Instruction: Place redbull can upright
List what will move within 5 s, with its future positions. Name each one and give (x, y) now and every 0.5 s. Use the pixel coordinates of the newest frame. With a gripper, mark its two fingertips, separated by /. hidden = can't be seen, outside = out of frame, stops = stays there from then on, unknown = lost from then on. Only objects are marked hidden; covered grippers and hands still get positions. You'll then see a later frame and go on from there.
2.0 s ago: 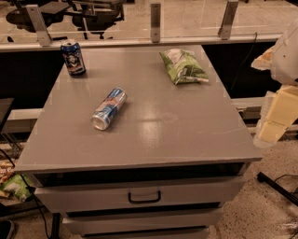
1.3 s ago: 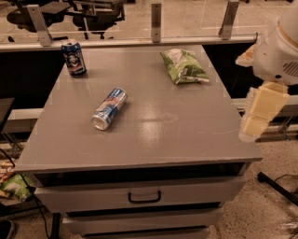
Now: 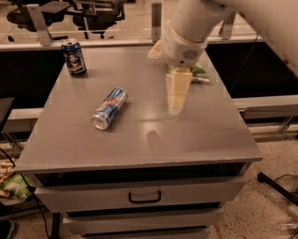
blue and silver Red Bull can: (109, 109) (109, 109) (109, 109) (109, 109) (109, 109) (109, 109) (109, 109) (110, 108) (109, 102) (107, 92) (102, 84)
white gripper with yellow fingers: (174, 112)/(149, 56) (156, 111)/(125, 63) (143, 112)/(107, 71) (137, 112)/(94, 77) (136, 112)/(88, 83) (136, 113)/(84, 91) (134, 112)/(86, 98) (124, 111)/(97, 102) (122, 104)/(100, 97) (120, 95)/(97, 87) (115, 89)/(92, 78)

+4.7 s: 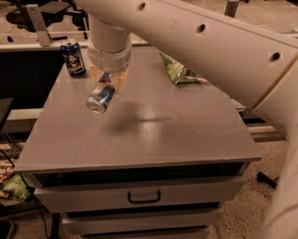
blue and silver Red Bull can: (105, 89) (101, 82) (99, 80) (100, 79) (102, 77) (103, 74) (98, 72) (93, 71) (89, 69) stops
white gripper with yellow fingers: (118, 93)/(95, 83) (114, 87)/(90, 76) (113, 85)/(88, 74) (114, 84)/(89, 74) (115, 79)/(91, 71) (115, 75)/(91, 69) (98, 71)/(96, 66) (80, 69)/(100, 63) (77, 67)/(97, 62) (75, 67)/(96, 61) (78, 66)/(98, 62)

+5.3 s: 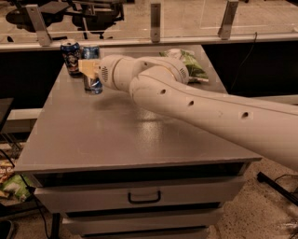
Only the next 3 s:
blue and silver Red Bull can: (92, 70) (96, 68) (100, 70) (100, 76) (99, 81) (99, 85) (100, 86)
white gripper with yellow fingers: (80, 65)/(101, 62) (84, 64)/(105, 61) (88, 68)/(110, 62) (88, 73)/(109, 66) (87, 77)/(108, 71) (86, 81)/(108, 74) (85, 84)/(111, 74)

